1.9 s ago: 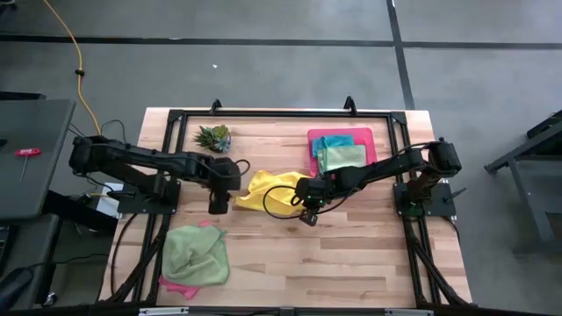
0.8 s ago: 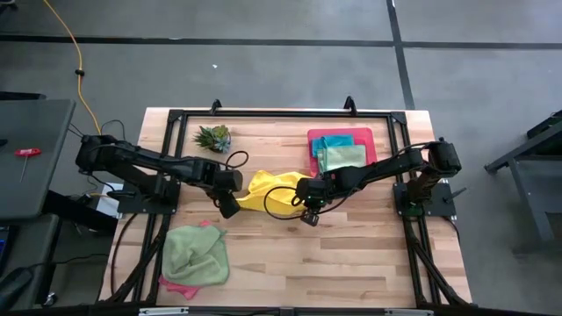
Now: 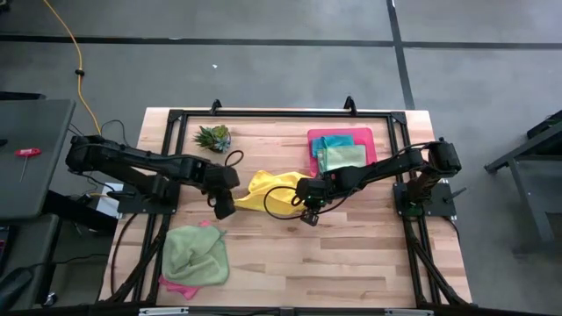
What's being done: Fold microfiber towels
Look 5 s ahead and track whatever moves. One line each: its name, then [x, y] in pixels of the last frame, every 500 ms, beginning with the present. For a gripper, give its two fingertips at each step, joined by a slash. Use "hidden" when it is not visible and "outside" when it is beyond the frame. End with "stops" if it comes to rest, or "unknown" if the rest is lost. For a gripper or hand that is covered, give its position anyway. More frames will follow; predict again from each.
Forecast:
yellow microfiber towel: [275, 193] [275, 193] [275, 193] [275, 193] [275, 193] [274, 192] [273, 192] [268, 173] [261, 138] [260, 123] [261, 156]
robot's left gripper: [231, 195]/[233, 203] [236, 199]/[237, 208] [234, 198]/[236, 206] [234, 199]/[235, 206] [234, 199]/[235, 204] [233, 199]/[234, 205] [234, 196]/[235, 201] [233, 176]/[233, 177] [216, 89]/[216, 89] [226, 86]/[226, 86] [234, 157]/[234, 157]
robot's right gripper: [305, 205]/[305, 205] [305, 204]/[305, 204] [305, 203]/[305, 203] [305, 203]/[305, 203] [305, 203]/[305, 203] [305, 201]/[305, 201] [305, 199]/[305, 199] [302, 188]/[302, 188] [305, 111]/[305, 111] [306, 112]/[306, 112] [311, 170]/[311, 170]

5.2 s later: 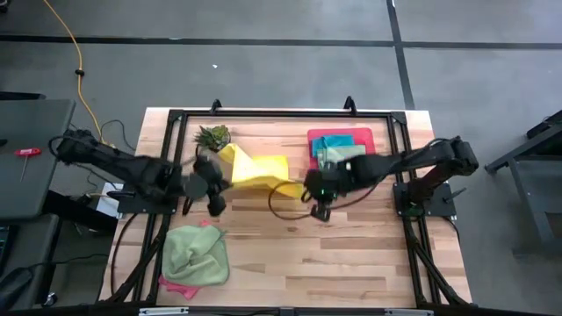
yellow microfiber towel: [261, 171] [261, 199] [263, 204] [265, 207] [263, 202] [261, 197] [260, 193] stops
robot's left gripper: [233, 184]/[233, 184] [225, 239]/[225, 239] [223, 260]/[223, 260] [217, 230]/[217, 230] [216, 195]/[216, 195] [217, 182]/[217, 182] [218, 173]/[218, 173] [214, 165]/[216, 167] [213, 154]/[220, 161] [230, 180]/[233, 187] [230, 194]/[230, 194]
robot's right gripper: [313, 195]/[313, 195] [317, 227]/[317, 227] [324, 247]/[324, 247] [314, 232]/[314, 232] [303, 187]/[303, 187] [302, 179]/[302, 179] [301, 175]/[301, 175] [300, 170]/[301, 169] [297, 159]/[306, 154] [298, 194]/[303, 184] [292, 203]/[293, 203]

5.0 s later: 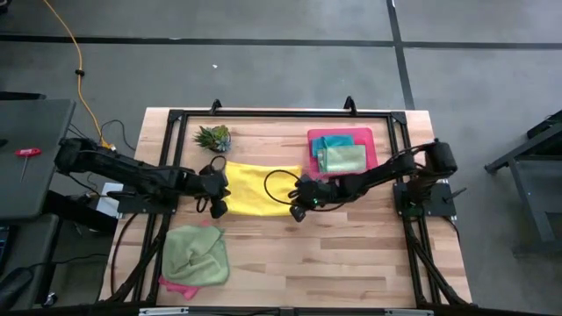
yellow microfiber towel: [261, 189] [267, 202] [273, 213] [278, 218] stops
robot's left gripper: [230, 194]/[230, 194] [236, 204]/[236, 204] [236, 222]/[236, 222] [235, 221]/[235, 221] [243, 202]/[243, 202] [248, 201]/[248, 201] [248, 193]/[248, 193] [241, 212]/[241, 212] [236, 239]/[234, 244] stops
robot's right gripper: [292, 203]/[293, 203] [303, 214]/[303, 214] [316, 236]/[316, 236] [320, 227]/[320, 227] [312, 199]/[312, 199] [314, 206]/[314, 206] [318, 208]/[318, 208] [316, 203]/[316, 203] [321, 228]/[325, 220] [319, 231]/[324, 219] [324, 244]/[323, 229]

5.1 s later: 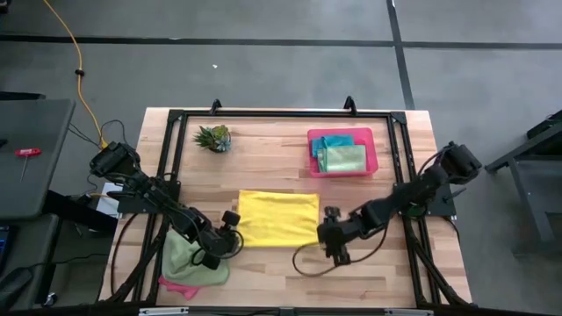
yellow microfiber towel: [278, 219] [278, 219] [278, 219] [280, 219] [280, 217] [281, 212] [283, 209] stops
robot's left gripper: [238, 242]/[237, 244] [237, 243]/[237, 243] [236, 243]/[236, 243] [231, 242]/[231, 242] [239, 223]/[239, 223] [246, 201]/[246, 201] [246, 195]/[246, 195] [247, 193]/[247, 193] [245, 189]/[246, 191] [241, 172]/[245, 181] [245, 192]/[244, 203]
robot's right gripper: [323, 249]/[321, 234] [318, 255]/[315, 243] [315, 250]/[315, 246] [319, 248]/[319, 248] [318, 239]/[318, 239] [324, 223]/[324, 223] [325, 210]/[325, 210] [324, 207]/[324, 207] [322, 204]/[326, 200] [324, 199]/[331, 190] [320, 212]/[324, 201]

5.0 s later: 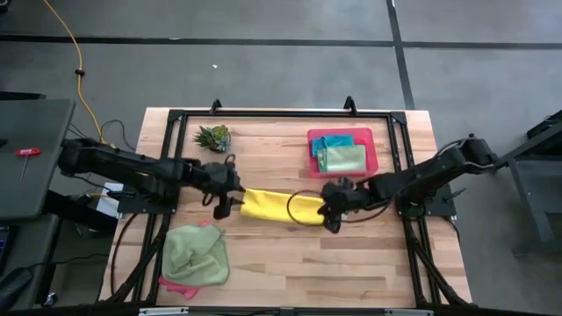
yellow microfiber towel: [282, 206] [282, 206] [282, 206] [282, 207] [282, 208] [282, 209] [283, 210] [286, 210] [290, 210] [293, 210] [294, 210]
robot's left gripper: [245, 192]/[244, 203] [249, 201]/[248, 210] [249, 208]/[245, 218] [246, 210]/[242, 219] [246, 214]/[244, 223] [249, 213]/[247, 223] [237, 199]/[236, 208] [236, 207]/[236, 207] [244, 209]/[244, 209] [253, 212]/[253, 212] [253, 213]/[253, 213]
robot's right gripper: [320, 212]/[324, 201] [320, 224]/[324, 213] [315, 223]/[317, 211] [316, 227]/[317, 215] [325, 219]/[327, 207] [328, 216]/[329, 204] [334, 219]/[337, 207] [333, 217]/[337, 211] [330, 212]/[334, 208] [350, 207]/[354, 203] [345, 208]/[349, 208]

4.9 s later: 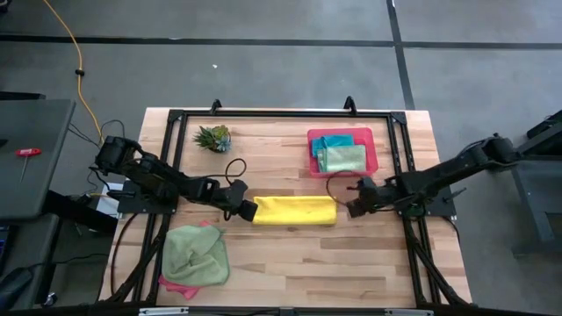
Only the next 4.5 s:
robot's right gripper: [350, 211]/[355, 209] [338, 209]/[345, 210] [331, 211]/[340, 212] [328, 207]/[338, 210] [323, 209]/[332, 211] [322, 210]/[328, 212] [324, 209]/[325, 210] [318, 209]/[318, 209] [314, 203]/[314, 203] [309, 207]/[309, 207]

